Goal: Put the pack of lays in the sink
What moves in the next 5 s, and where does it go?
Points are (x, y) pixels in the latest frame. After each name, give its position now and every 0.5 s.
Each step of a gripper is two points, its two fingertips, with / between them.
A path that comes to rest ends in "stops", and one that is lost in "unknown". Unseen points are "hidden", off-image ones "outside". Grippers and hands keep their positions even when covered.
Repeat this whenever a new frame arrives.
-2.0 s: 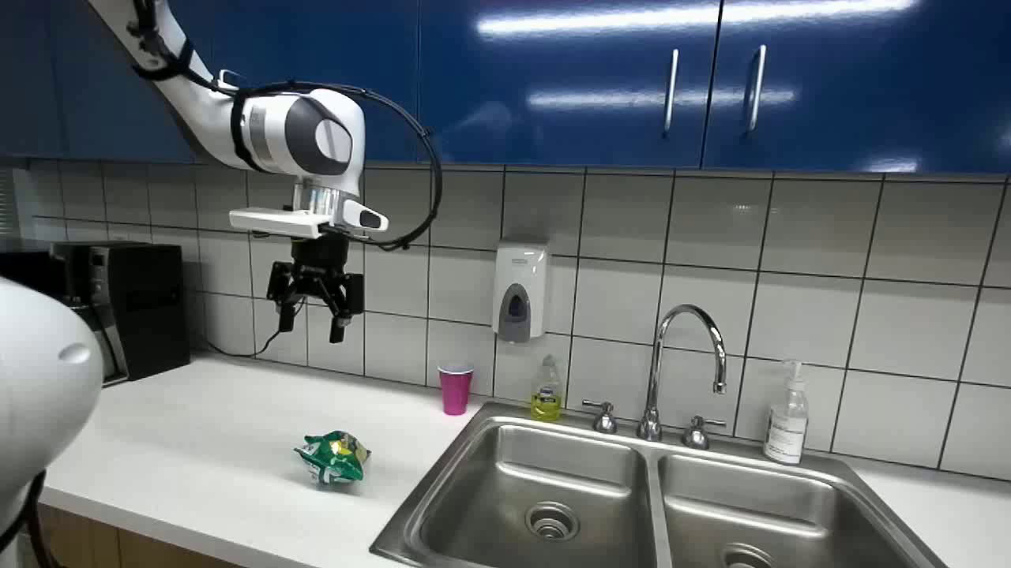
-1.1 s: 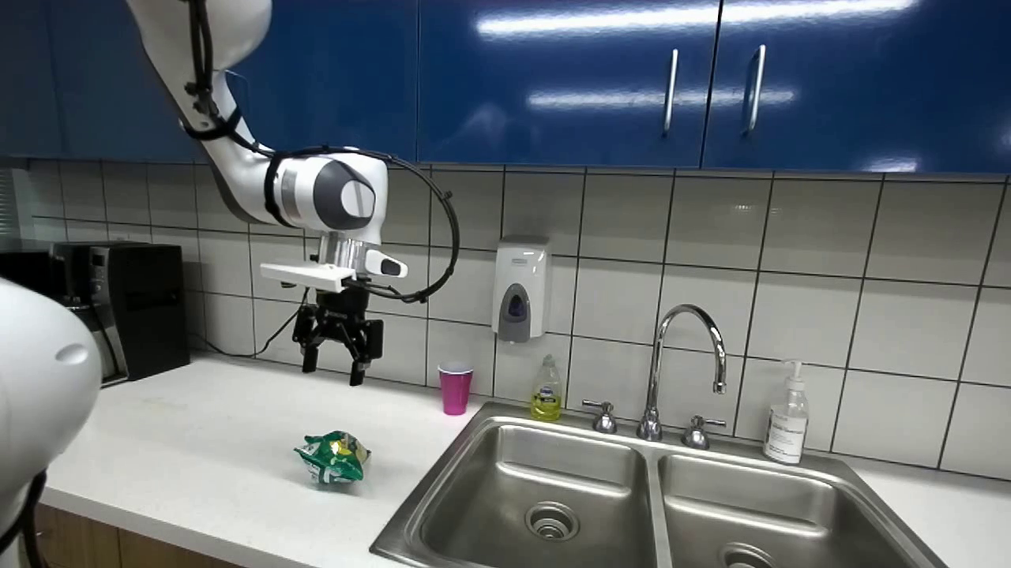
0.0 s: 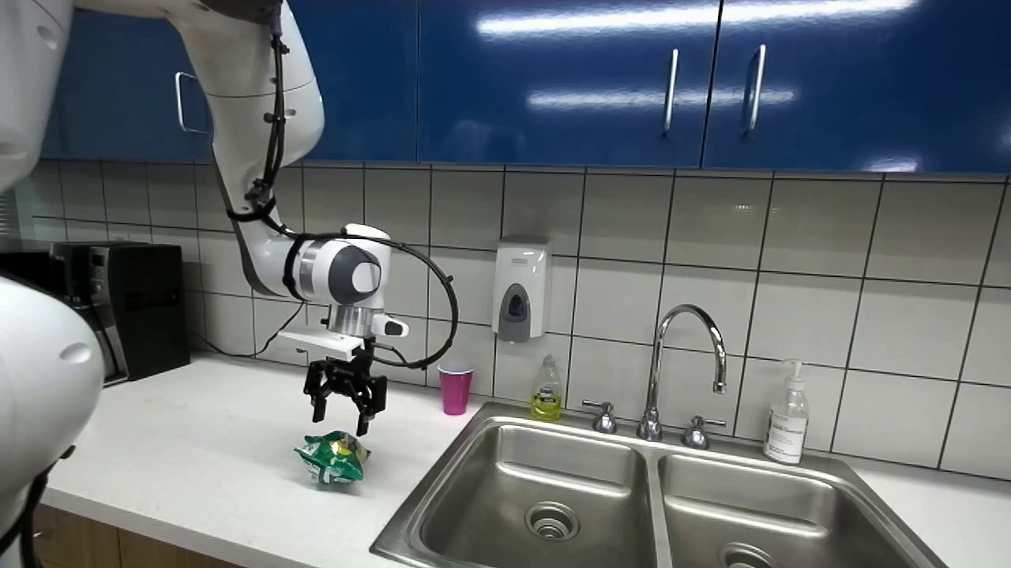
green Lay's chip bag: (333, 458) (333, 458) (333, 458) (332, 459) (333, 457) (333, 451) (333, 428) (366, 421) (403, 417) (439, 415) (463, 439)
gripper: (362, 434)/(320, 422) (361, 439)/(320, 428) (357, 442)/(325, 433) (346, 443)/(338, 441) (342, 444)/(342, 444) (342, 439)/(341, 439) (339, 414)/(339, 414) (346, 400)/(345, 399) (394, 395)/(393, 395) (444, 401)/(444, 401) (483, 412)/(482, 412)

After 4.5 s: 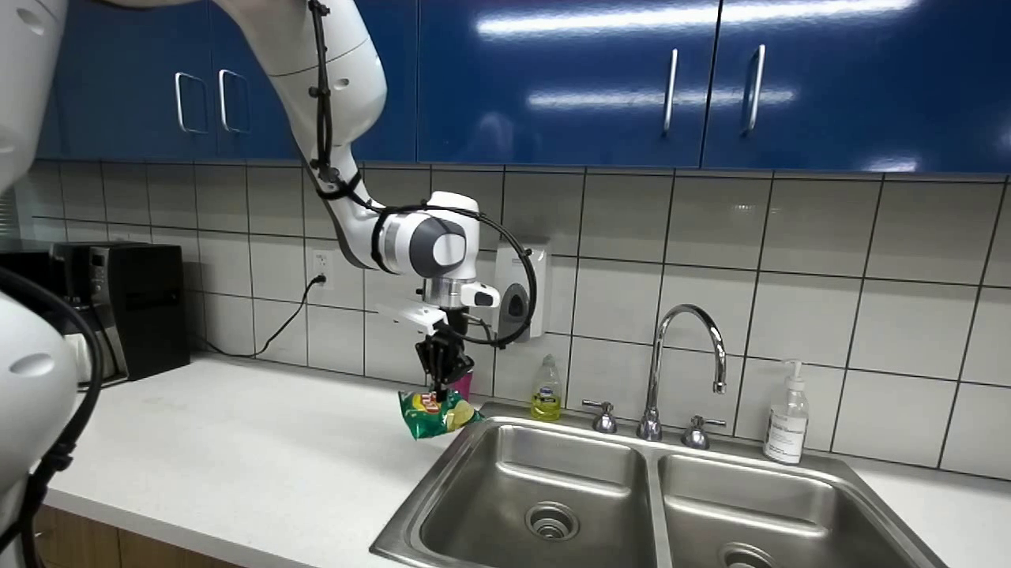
green Lay's chip bag: (438, 413) (462, 437) (486, 461) (507, 485) (515, 511) (518, 536) stops
gripper: (441, 401)/(441, 401) (481, 411)/(480, 411) (498, 438)/(498, 438) (510, 472)/(510, 472) (519, 498)/(518, 497) (520, 523)/(520, 523) (520, 535)/(520, 535) (524, 537)/(520, 534) (534, 524)/(510, 508) (532, 485)/(499, 466) (515, 456)/(482, 439)

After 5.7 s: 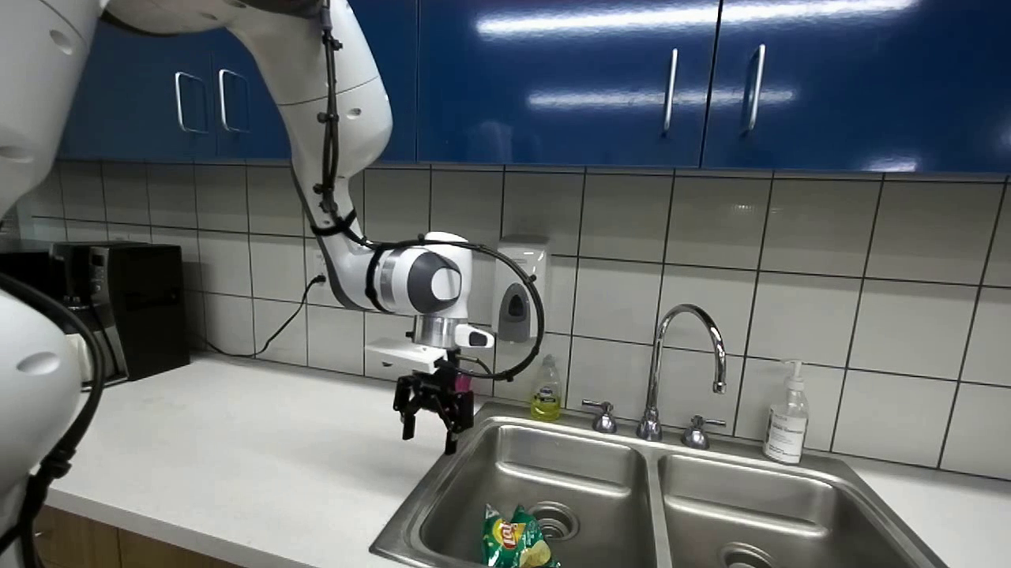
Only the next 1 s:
gripper: (452, 453)/(411, 441) (388, 453)/(341, 442) (347, 449)/(294, 439)

